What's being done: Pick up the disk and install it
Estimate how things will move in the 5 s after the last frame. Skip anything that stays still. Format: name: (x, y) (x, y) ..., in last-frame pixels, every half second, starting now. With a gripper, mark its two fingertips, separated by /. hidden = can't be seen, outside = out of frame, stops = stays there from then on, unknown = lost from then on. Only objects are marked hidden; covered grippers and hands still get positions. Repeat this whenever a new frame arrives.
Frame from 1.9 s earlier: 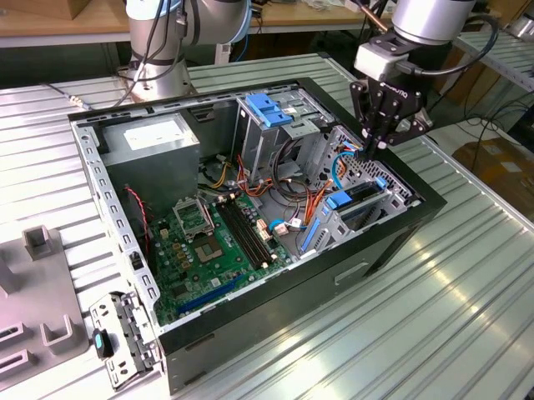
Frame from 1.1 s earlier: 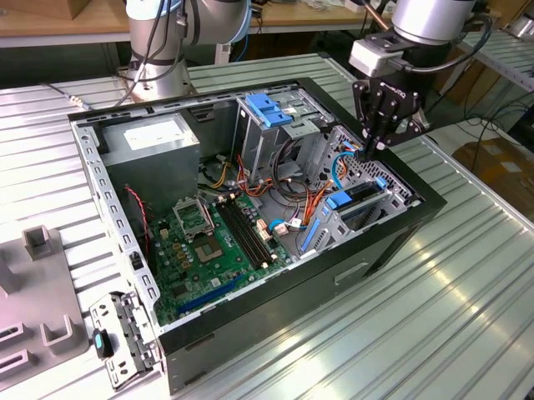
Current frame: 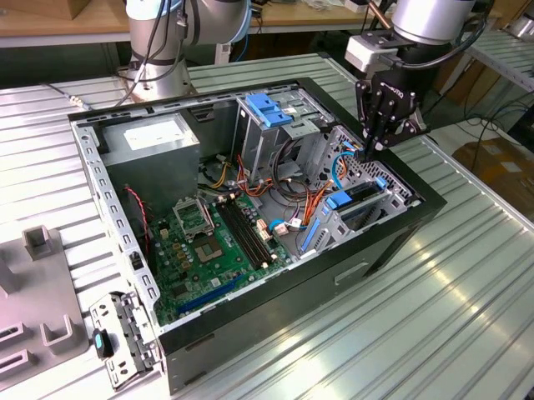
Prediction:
black SATA power connector with orange wires: (365, 157) (365, 157) (366, 158) (367, 162) (366, 166) (365, 168) (364, 172) (364, 175) stops
gripper: (369, 152)/(372, 155) (369, 152)/(372, 155) (369, 153)/(372, 156) (372, 156)/(375, 160) (372, 159)/(375, 163) (371, 161)/(374, 164) (368, 163)/(372, 167) (369, 169)/(373, 172) (369, 171)/(372, 174) stops

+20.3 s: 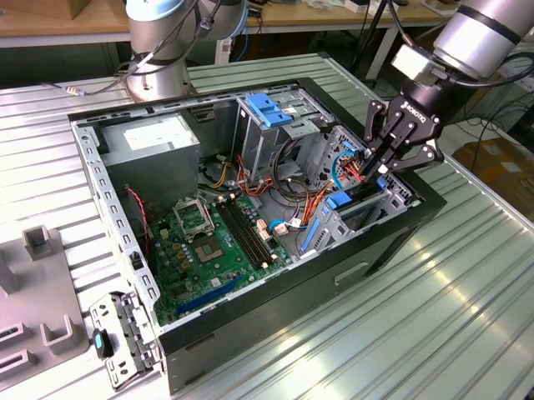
gripper: (366, 174)/(371, 180) (368, 171)/(373, 177) (372, 168)/(378, 174) (376, 165)/(382, 171) (378, 165)/(383, 171) (376, 165)/(382, 171) (372, 162)/(377, 169) (374, 166)/(379, 173) (372, 170)/(377, 177) stops

